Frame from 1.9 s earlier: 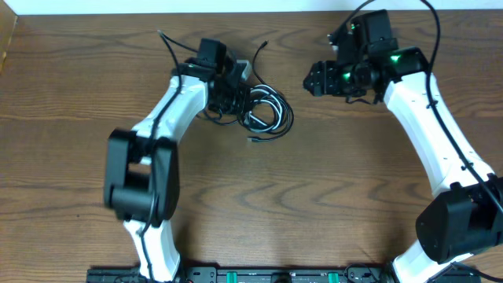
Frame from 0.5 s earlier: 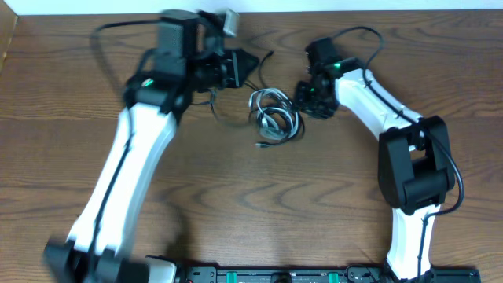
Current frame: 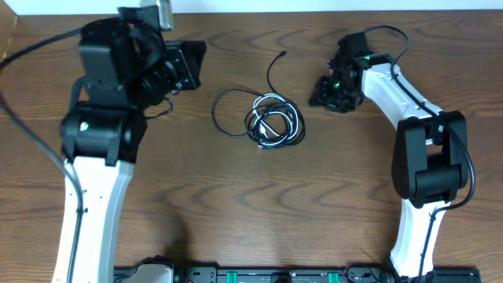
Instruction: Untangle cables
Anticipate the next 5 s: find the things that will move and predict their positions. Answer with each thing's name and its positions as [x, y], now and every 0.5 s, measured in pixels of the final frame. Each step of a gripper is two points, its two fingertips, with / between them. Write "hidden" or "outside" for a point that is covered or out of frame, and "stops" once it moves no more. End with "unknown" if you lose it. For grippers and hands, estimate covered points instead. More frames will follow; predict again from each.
black cable: [266, 117] [266, 117] [267, 117] [267, 117] [265, 118] [297, 112] [319, 110] [321, 114] [322, 119] [325, 118] [329, 115]
white cable: [276, 119] [276, 119] [277, 120] [275, 120] [273, 122] [297, 103] [315, 92] [318, 95] [320, 98] [324, 100] [327, 102]
robot's left gripper: [204, 48]/[205, 47] [215, 72]/[216, 71] [216, 73]/[217, 73] [219, 76]/[220, 76] [220, 78]/[221, 77] [243, 89]/[244, 89] [255, 90]/[271, 92] [302, 116]/[316, 123] [317, 107]/[328, 114] [320, 109]/[329, 114] [323, 115]/[331, 119]
robot's right gripper: [307, 102]/[321, 106] [282, 113]/[292, 112] [286, 116]/[295, 115] [287, 122]/[299, 122] [290, 122]/[290, 122] [311, 88]/[311, 88] [322, 91]/[322, 91] [323, 91]/[323, 91] stops

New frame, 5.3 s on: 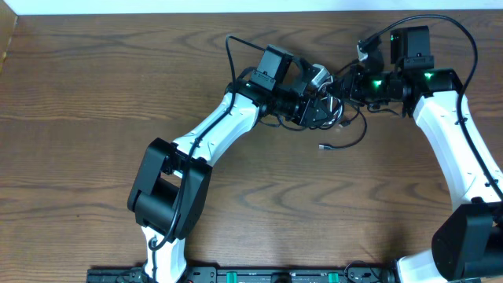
black cable: [331, 113] [340, 99] [362, 112] [351, 122] [348, 123] [348, 122] [347, 120] [349, 121] [352, 122] [341, 126] [331, 120]
white cable: [329, 103] [344, 87] [368, 102] [357, 121] [354, 124] [353, 124] [352, 124] [354, 125] [354, 127] [340, 133] [328, 125]
robot's left gripper: [327, 114]/[332, 117] [326, 116]/[331, 118] [321, 115]/[327, 118] [311, 111]/[317, 113] [308, 109]/[322, 115] [325, 110]/[339, 118] [330, 108]/[344, 115] [328, 117]/[344, 124] [334, 120]/[339, 122] [324, 125]/[325, 126] [312, 101]/[313, 102]
robot's right gripper: [328, 89]/[328, 89] [365, 57]/[365, 57] [388, 61]/[388, 61] [375, 101]/[375, 101] [374, 130]/[374, 130] [370, 141]/[370, 141] [371, 141]/[371, 141] [371, 139]/[371, 139] [371, 139]/[371, 139] [370, 138]/[372, 139] [336, 120]/[351, 124]

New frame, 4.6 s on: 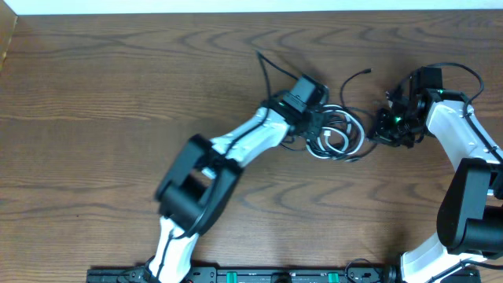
black cable: [338, 127] [329, 119] [319, 110] [325, 139] [322, 147] [304, 149] [296, 150] [290, 155] [291, 152] [297, 142] [298, 137]
white cable: [336, 134] [326, 123] [316, 112] [321, 137] [314, 151] [295, 145] [284, 142] [278, 150] [280, 151] [287, 142] [287, 138]
robot's left gripper: [314, 124]/[316, 125] [310, 103]/[312, 103] [309, 83]/[310, 83] [329, 103]/[330, 103] [320, 116]/[321, 117] [290, 112]/[291, 112] [274, 105]/[276, 105] [259, 129]/[261, 129] [257, 154]/[259, 154] [272, 129]/[274, 129] [258, 108]/[260, 107]
robot's right gripper: [367, 135]/[371, 137] [333, 110]/[351, 112] [323, 90]/[340, 92] [336, 76]/[355, 77] [367, 65]/[372, 67] [338, 102]/[358, 106] [296, 132]/[315, 120] [292, 139]/[307, 133] [292, 141]/[308, 139] [287, 141]/[301, 139] [281, 147]/[294, 141]

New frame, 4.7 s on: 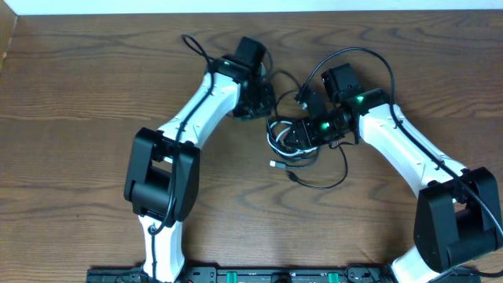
black cable: [299, 138] [297, 136] [295, 134] [295, 133] [296, 132] [297, 130] [295, 130] [295, 129] [295, 125] [292, 119] [292, 119]
white cable: [289, 139] [286, 138] [283, 136] [282, 134] [282, 132] [283, 130] [283, 130] [282, 128] [283, 124] [281, 119] [281, 119]
robot's left gripper: [268, 113]/[269, 112] [258, 108]/[260, 107] [258, 112]/[260, 112] [258, 112]/[260, 112] [258, 112]/[260, 112] [259, 112]/[260, 112] [257, 116]/[258, 116] [255, 116]/[257, 115] [252, 115]/[253, 115] stops
robot's right gripper: [285, 142]/[297, 139] [273, 154]/[285, 147] [276, 158]/[286, 152] [277, 158]/[286, 152] [272, 163]/[279, 157] [272, 165]/[280, 158] [272, 167]/[274, 165] [264, 157]/[269, 155] [268, 152]/[272, 150] [275, 145]/[280, 142] [278, 144]/[284, 141]

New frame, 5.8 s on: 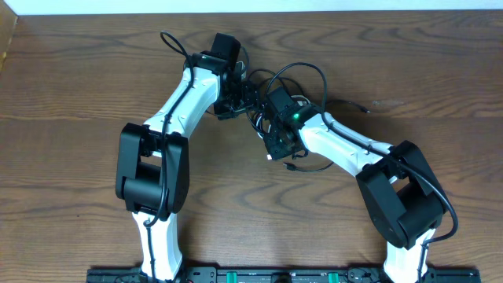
black cable: [292, 119] [293, 113] [292, 101] [293, 108] [294, 116] [298, 121] [305, 124] [310, 127] [310, 126] [310, 125] [316, 128]
white cable: [281, 119] [285, 110] [291, 98] [291, 108] [287, 116] [291, 119] [302, 118] [310, 118] [311, 119] [312, 120] [317, 125]
robot's left gripper: [239, 114]/[262, 108] [233, 113]/[256, 107] [228, 114]/[251, 109] [226, 108]/[250, 104] [224, 98]/[254, 93] [237, 105]/[267, 101] [265, 126]/[282, 125] [277, 131]/[287, 128] [277, 134]/[293, 128] [277, 139]/[291, 135] [288, 136]/[290, 136]
robot's right gripper: [272, 151]/[283, 146] [265, 149]/[281, 140] [274, 137]/[284, 123] [270, 140]/[270, 140] [279, 116]/[279, 116] [329, 96]/[329, 96] [346, 93]/[346, 93] [349, 96]/[349, 96] [349, 98]/[349, 98] stops

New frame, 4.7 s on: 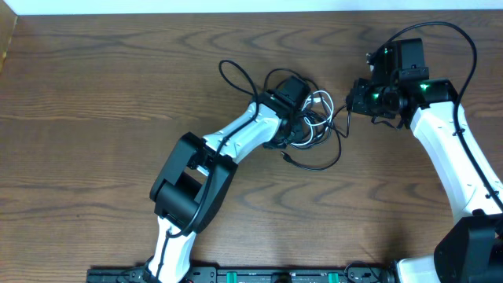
black cable: [310, 124] [321, 131] [310, 119] [299, 119] [298, 120] [297, 123] [289, 122] [281, 121] [279, 120] [283, 120] [285, 121]
white cable: [313, 120] [320, 128] [303, 112] [294, 109] [290, 109] [288, 109] [279, 107] [269, 104] [268, 104] [276, 103] [282, 102]
robot's left gripper: [280, 141]/[293, 137] [288, 135]/[290, 135] [284, 103]/[285, 103] [276, 96]/[278, 95] [274, 95]/[275, 94] [268, 96]/[269, 95] [265, 99]/[265, 97] [256, 93]/[256, 91] [257, 93]/[258, 91] [248, 95]/[249, 94] [244, 97]/[245, 96]
robot's right gripper: [350, 99]/[350, 99] [350, 103]/[350, 103] [339, 100]/[349, 101] [308, 111]/[324, 105] [338, 69]/[373, 59] [321, 85]/[347, 69] [278, 118]/[293, 102] [264, 115]/[274, 103] [266, 108]/[266, 108] [284, 93]/[284, 93] [349, 57]/[349, 57]

